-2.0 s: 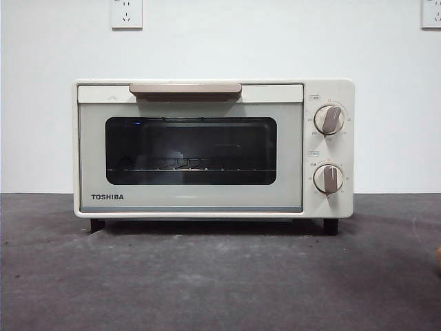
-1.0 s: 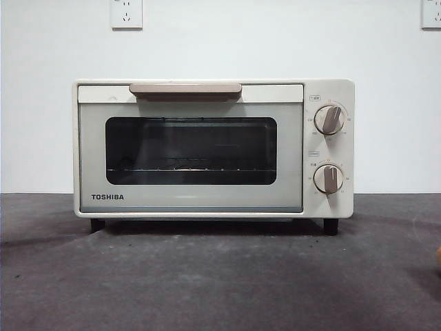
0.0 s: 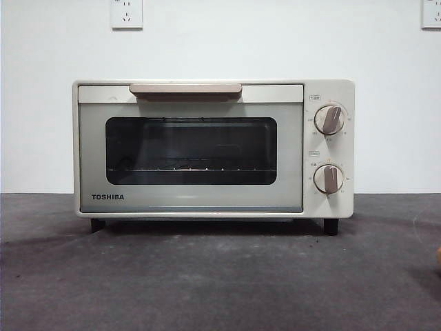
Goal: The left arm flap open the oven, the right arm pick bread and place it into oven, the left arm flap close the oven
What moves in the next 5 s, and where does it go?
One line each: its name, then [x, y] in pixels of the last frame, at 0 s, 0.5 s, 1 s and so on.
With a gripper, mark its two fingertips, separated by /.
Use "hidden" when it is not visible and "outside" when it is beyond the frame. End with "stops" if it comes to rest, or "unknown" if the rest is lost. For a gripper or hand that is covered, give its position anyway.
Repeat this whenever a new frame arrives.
golden bread roll: [440, 259] [440, 259] [440, 259] [440, 259] [440, 259] hidden [439, 234] [437, 173] hidden hidden hidden
left gripper: outside outside outside outside outside outside outside [89, 8]/[92, 6] [153, 33]/[156, 29] [174, 73]/[177, 70] [172, 86]/[176, 83]
right gripper: outside outside outside outside [440, 238]/[440, 238] [438, 272]/[440, 272] [440, 231]/[440, 237] [440, 162]/[440, 169] outside outside outside

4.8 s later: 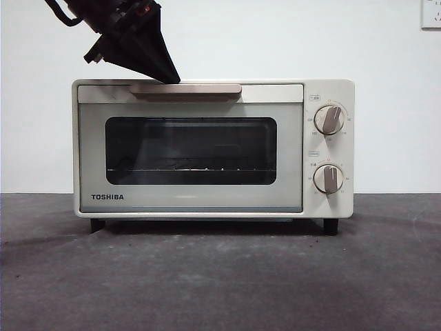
toaster oven door with glass window: [191, 148] [190, 148] [186, 155] [180, 180] [181, 232] stops
golden bread roll: hidden hidden hidden hidden hidden hidden hidden [233, 123] [231, 145] [229, 156] [229, 159]
left gripper: [174, 84]/[178, 81] [169, 89]/[173, 85] [160, 118]/[165, 115] [151, 179]/[156, 174] [136, 226]/[141, 221] [132, 128]/[137, 123] outside outside outside outside outside
right gripper: outside outside outside outside outside outside outside [226, 102]/[253, 121] [223, 128]/[249, 143] [218, 128]/[261, 150] [286, 57]/[343, 89]

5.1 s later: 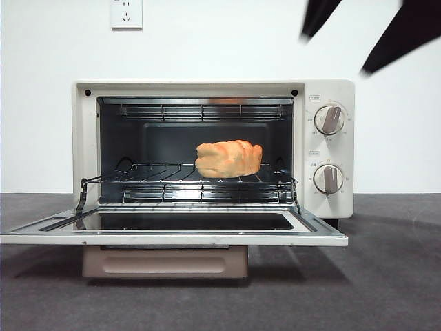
toaster oven door with glass window: [181, 229] [181, 229] [181, 227] [182, 209] [190, 156] [191, 148] stops
left gripper: outside outside outside [24, 230]/[27, 224] [71, 120]/[73, 116] [84, 49]/[85, 46] outside outside outside outside outside

